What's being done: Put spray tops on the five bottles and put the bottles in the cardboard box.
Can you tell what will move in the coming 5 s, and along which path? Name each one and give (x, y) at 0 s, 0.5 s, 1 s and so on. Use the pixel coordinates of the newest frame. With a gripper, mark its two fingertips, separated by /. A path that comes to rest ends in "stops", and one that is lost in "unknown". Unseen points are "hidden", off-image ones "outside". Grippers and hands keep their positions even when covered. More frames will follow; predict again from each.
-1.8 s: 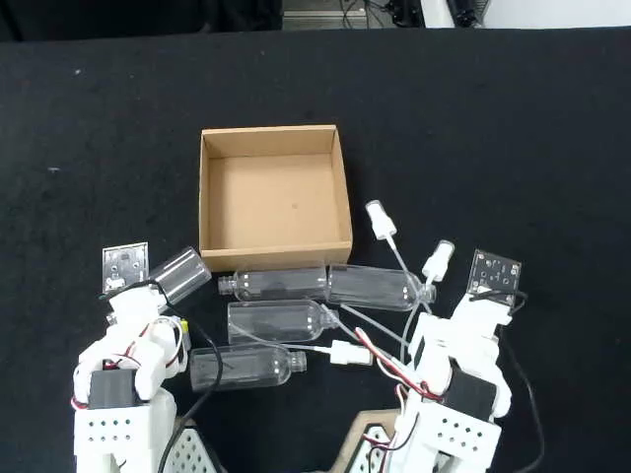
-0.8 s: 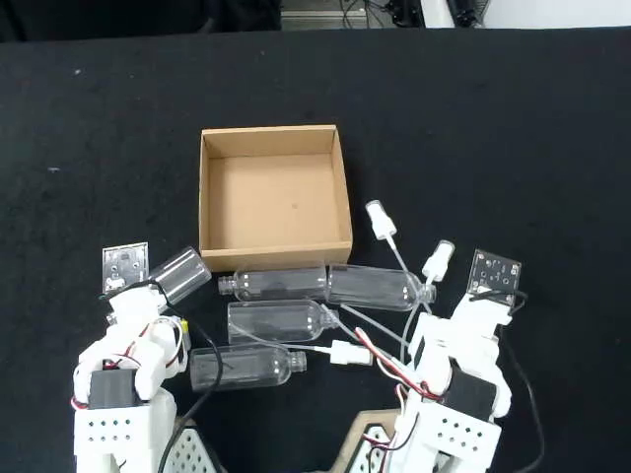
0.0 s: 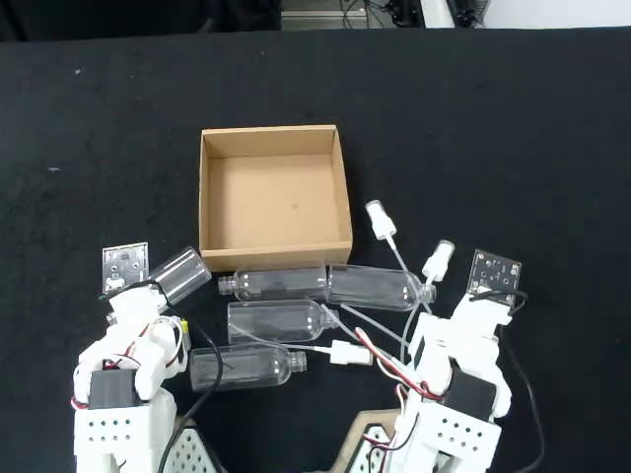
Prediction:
clear plastic bottle: (161, 287) (161, 287) (161, 287) (161, 287) (161, 287) (161, 287) (160, 285) (153, 275) stops
left gripper: (162, 311)/(175, 316) (162, 311)/(175, 316) (162, 311)/(175, 316) (162, 311)/(175, 316) (162, 311)/(175, 316) (162, 311)/(175, 316) (162, 307)/(175, 312) (162, 290)/(176, 292) stops

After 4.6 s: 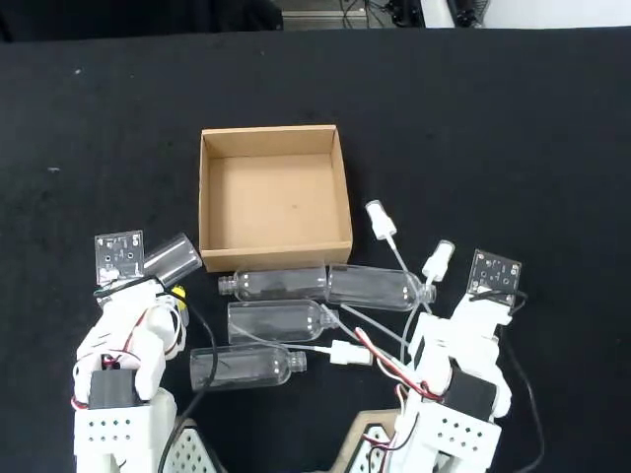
clear plastic bottle: (152, 272) (152, 272) (152, 272) (154, 276) (164, 291) stops
left gripper: (163, 286)/(176, 288) (163, 286)/(176, 288) (163, 286)/(176, 288) (123, 260)/(138, 258) (104, 245)/(131, 243) (117, 254)/(155, 260) (125, 262)/(167, 272) (126, 266)/(167, 276) stops

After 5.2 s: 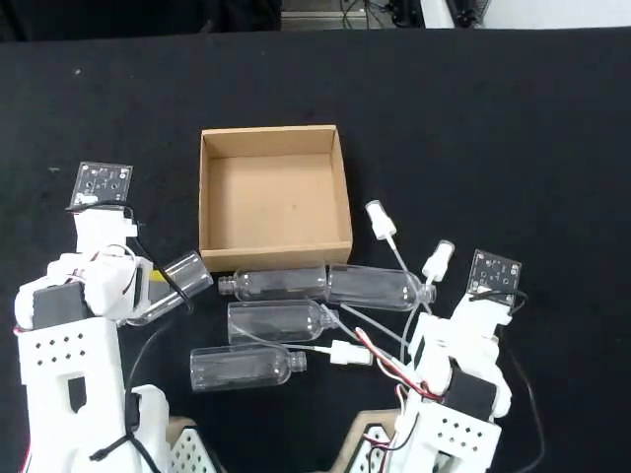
clear plastic bottle: (164, 291) (164, 291) (164, 291) (164, 291) (164, 291) (164, 291) (162, 291) (138, 285) (45, 273) (16, 311) (24, 315)
left gripper: (127, 268)/(170, 278) (127, 268)/(172, 277) (127, 268)/(170, 277) (132, 271)/(172, 286) (140, 275)/(176, 301) (148, 279)/(180, 315) (142, 282)/(172, 321) (114, 282)/(146, 318) (22, 281)/(70, 298) (0, 313)/(53, 318) (0, 312)/(47, 323)
right gripper: (426, 325)/(438, 329) (426, 325)/(438, 329) (426, 325)/(438, 329) (426, 325)/(438, 329) (426, 325)/(438, 329) (426, 325)/(438, 329) (428, 306)/(444, 307) (432, 284)/(453, 281) (412, 270)/(441, 263) (301, 282)/(327, 259) (287, 295)/(310, 272)

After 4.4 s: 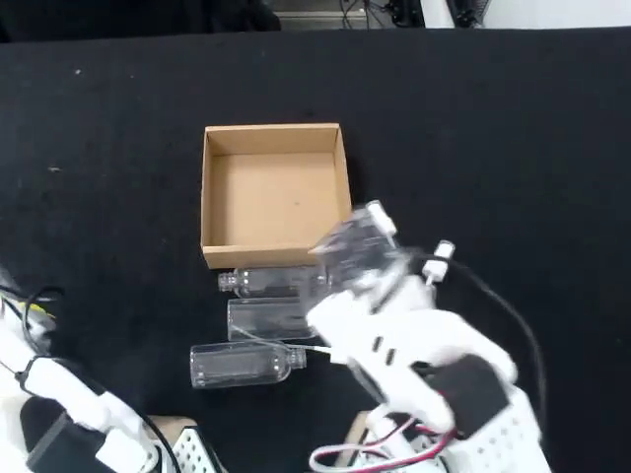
clear plastic bottle: (14, 310) (23, 314) (32, 317) (31, 317) (43, 317) (61, 298) (57, 302) (54, 307) (41, 298) (24, 309) (6, 320)
left gripper: (0, 313)/(54, 317) (0, 312)/(48, 322) (0, 310)/(42, 327) (0, 330)/(10, 363) (22, 333)/(61, 353) (51, 300)/(96, 314) (55, 303)/(86, 337) (43, 301)/(71, 334) (28, 294)/(59, 324) (14, 309)/(42, 337) (0, 325)/(25, 350)
right gripper: (304, 280)/(330, 256) (289, 293)/(313, 269) (275, 305)/(296, 282) stops

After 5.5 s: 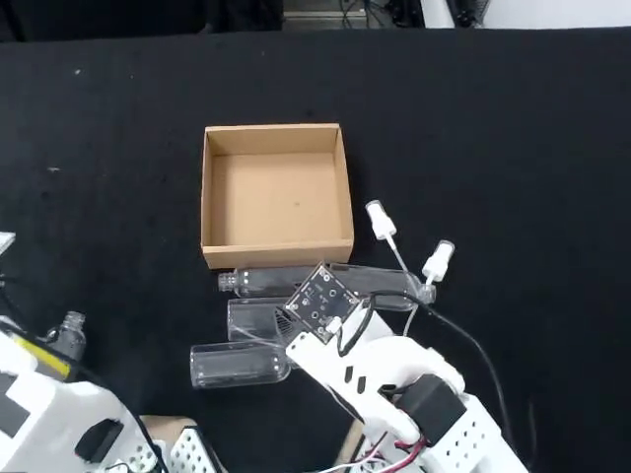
clear plastic bottle: (57, 359) (59, 359) (46, 351) (27, 330) (71, 303) (95, 287) (102, 294) (104, 298) (104, 299) (107, 297) (126, 246)
white spray top: (392, 244) (392, 244) (392, 244) (392, 244) (392, 244) (392, 244) (392, 244) (392, 244) (392, 244) hidden (412, 105)
left gripper: (32, 347)/(69, 372) (54, 327)/(99, 353) (34, 328)/(78, 346) (11, 313)/(55, 318) (40, 276)/(86, 265) (59, 256)/(105, 237) (67, 262)/(113, 244) (69, 266)/(115, 248) (69, 266)/(115, 248) (72, 264)/(118, 247) (87, 217)/(143, 199)
right gripper: (274, 308)/(294, 283) (274, 308)/(294, 283) (274, 308)/(294, 283) (285, 305)/(306, 281) (338, 289)/(366, 272) (399, 264)/(430, 250) (388, 238)/(420, 224) (373, 228)/(403, 216) (375, 225)/(394, 216) (444, 177)/(467, 173) (392, 89)/(436, 81)

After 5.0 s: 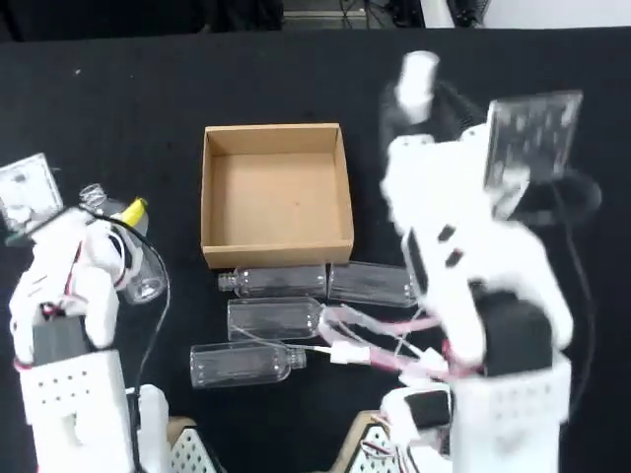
clear plastic bottle: (126, 246) (152, 230) (194, 232) (210, 239) (208, 235) (202, 226) (201, 226) (201, 226) (202, 227) (204, 229) (205, 231)
white spray top: (412, 105) (330, 105) (264, 76) (225, 90) (210, 103) (207, 101) (200, 91) (188, 110) (194, 148) (199, 186) (202, 198)
left gripper: (87, 217)/(143, 199) (113, 198)/(170, 187) (160, 195)/(218, 196) (184, 197)/(239, 212) (184, 189)/(238, 210) (177, 178)/(233, 200) (176, 177)/(233, 198) (176, 178)/(233, 198) (175, 180)/(234, 195) (173, 182)/(236, 190) (173, 182)/(236, 190)
right gripper: (392, 89)/(436, 81) (304, 86)/(359, 71) (234, 56)/(286, 40) (196, 75)/(244, 56) (181, 89)/(228, 69) (177, 87)/(224, 66) (170, 77)/(217, 55) (160, 95)/(201, 75) (167, 133)/(204, 113) (171, 170)/(208, 146) (174, 174)/(202, 145)

